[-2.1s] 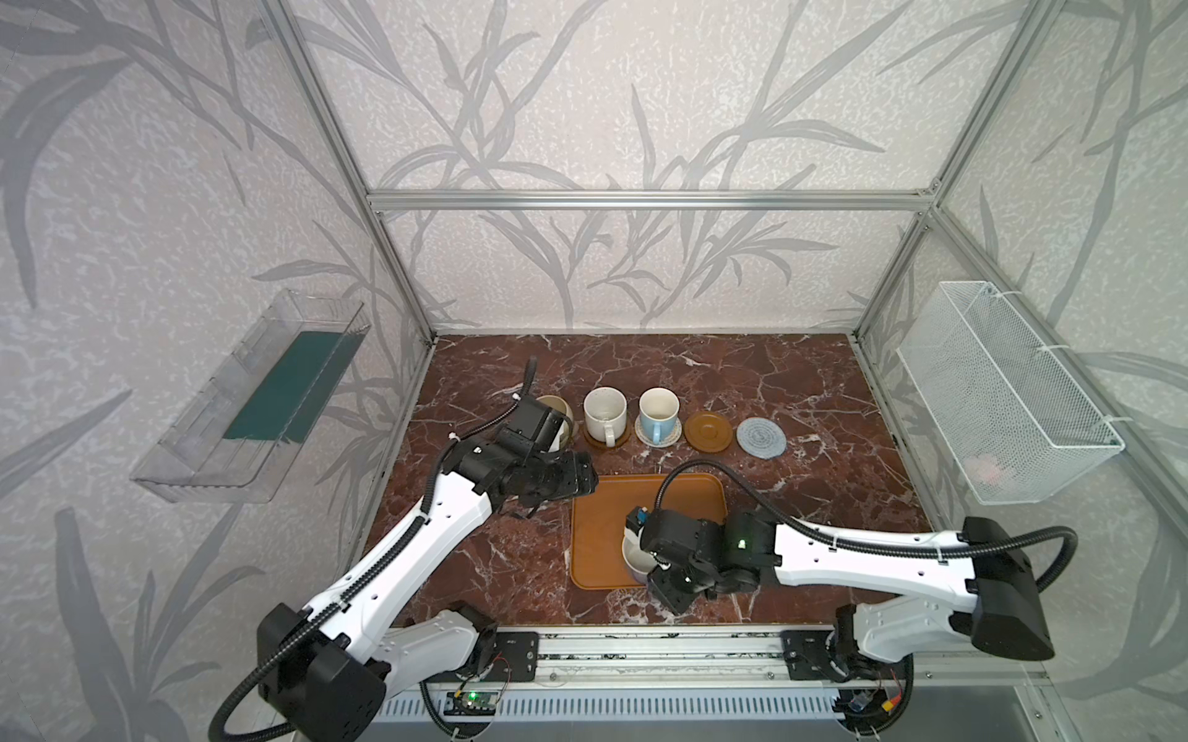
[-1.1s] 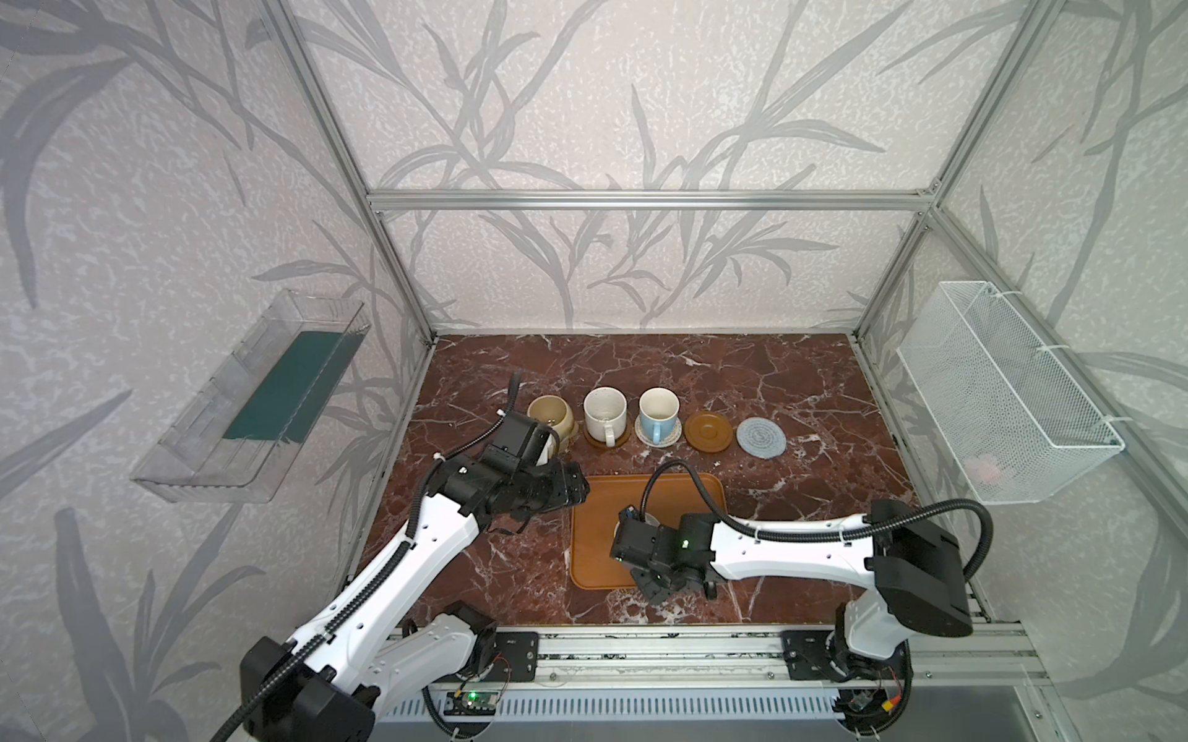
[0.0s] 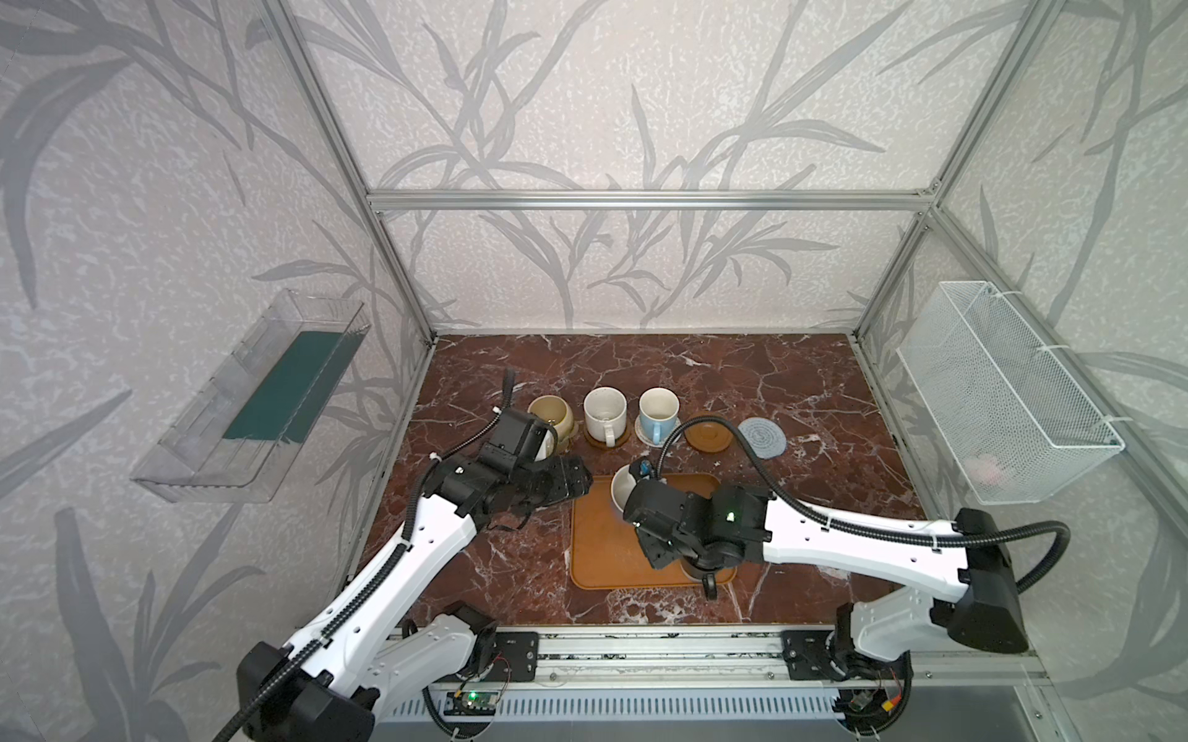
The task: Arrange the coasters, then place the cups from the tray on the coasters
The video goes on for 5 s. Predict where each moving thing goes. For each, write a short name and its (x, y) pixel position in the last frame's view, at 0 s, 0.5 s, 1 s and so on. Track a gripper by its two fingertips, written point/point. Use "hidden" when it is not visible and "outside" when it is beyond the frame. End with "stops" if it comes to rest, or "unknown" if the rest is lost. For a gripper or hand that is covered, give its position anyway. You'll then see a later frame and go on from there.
purple mug with white interior: (631, 492) (670, 443) (713, 412) (718, 412) (716, 416) stops
robot's left gripper: (550, 494)/(592, 479) (562, 465)/(605, 447) (601, 455)/(645, 443) (627, 435)/(668, 423) (641, 421)/(676, 403) (645, 423)/(679, 404) (643, 427)/(677, 408) (640, 427)/(674, 408) (628, 424)/(663, 405) (625, 434)/(663, 417) (621, 456)/(659, 443)
robot's right gripper: (648, 530)/(656, 526) (682, 481)/(690, 478) (722, 446)/(730, 446) (723, 447)/(730, 447) (715, 445)/(722, 445) (711, 447)/(718, 447) (710, 446)/(717, 446) (709, 445)/(718, 446) (702, 446)/(730, 447) (715, 428)/(762, 424) (722, 512)/(768, 498)

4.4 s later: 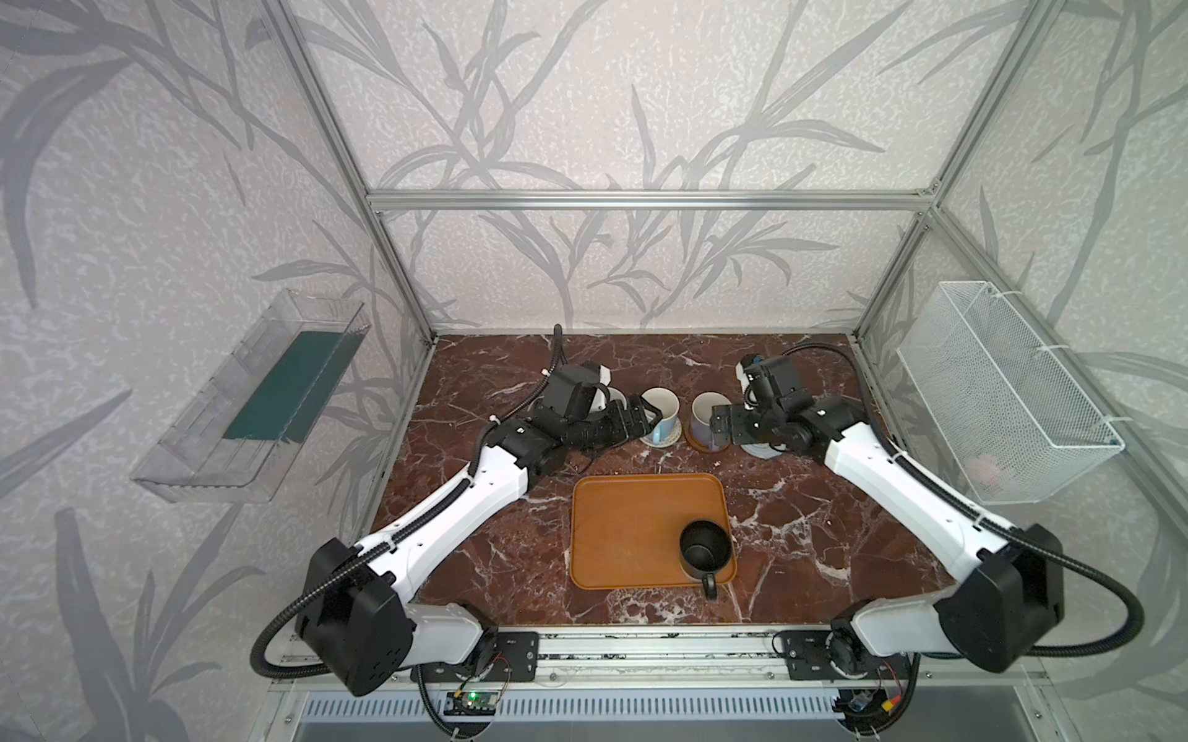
black mug: (704, 551) (704, 551) (704, 551) (704, 551) (704, 551) (704, 551) (708, 541) (715, 523) (723, 506) (739, 464) (756, 434)
robot's left gripper: (624, 434)/(662, 416) (620, 451)/(658, 438) (620, 484)/(659, 469) (620, 495)/(658, 479) (620, 494)/(658, 477) (620, 494)/(657, 477) (620, 494)/(657, 477) (620, 495)/(658, 478) (626, 486)/(663, 470) (650, 445)/(686, 430) (668, 420)/(706, 405)
robot's right gripper: (712, 424)/(760, 421) (724, 501)/(770, 490) (719, 577)/(761, 549) (707, 601)/(746, 574) (703, 597)/(731, 580) (703, 593)/(725, 580) (709, 583)/(721, 577) (716, 579)/(724, 575) (727, 554)/(735, 551) (751, 489)/(759, 487) (769, 449)/(777, 448)

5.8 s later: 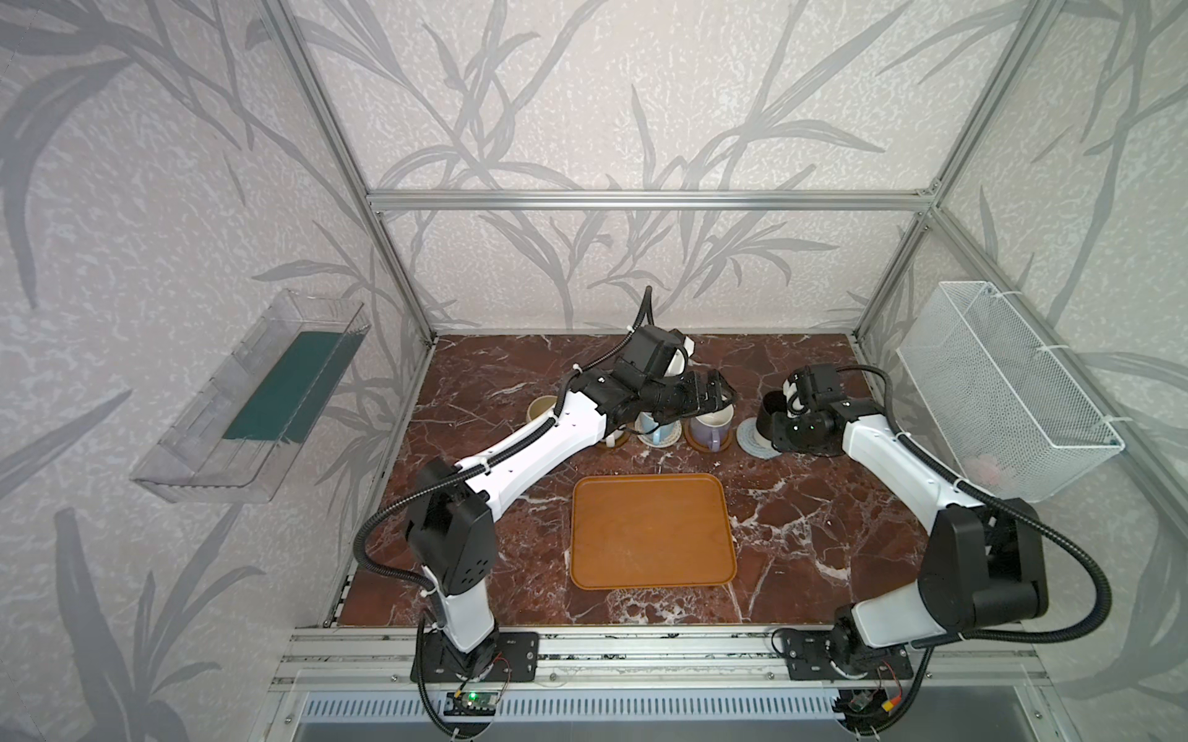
robot's left gripper: (697, 409)/(738, 397) (704, 410)/(744, 398) (700, 419)/(741, 407) (695, 423)/(735, 412) (675, 419)/(716, 408) (589, 419)/(629, 405) (504, 450)/(551, 438) (476, 442)/(526, 437) (461, 448)/(507, 440) (467, 438)/(511, 431) (470, 437)/(514, 431)
robot's right gripper: (776, 438)/(783, 439) (772, 437)/(779, 437) (769, 439)/(776, 439) (767, 435)/(775, 435) (758, 434)/(787, 433) (761, 426)/(799, 427) (778, 456)/(820, 460) (790, 457)/(833, 463) (790, 439)/(833, 443) (776, 431)/(817, 431) (768, 436)/(814, 435)

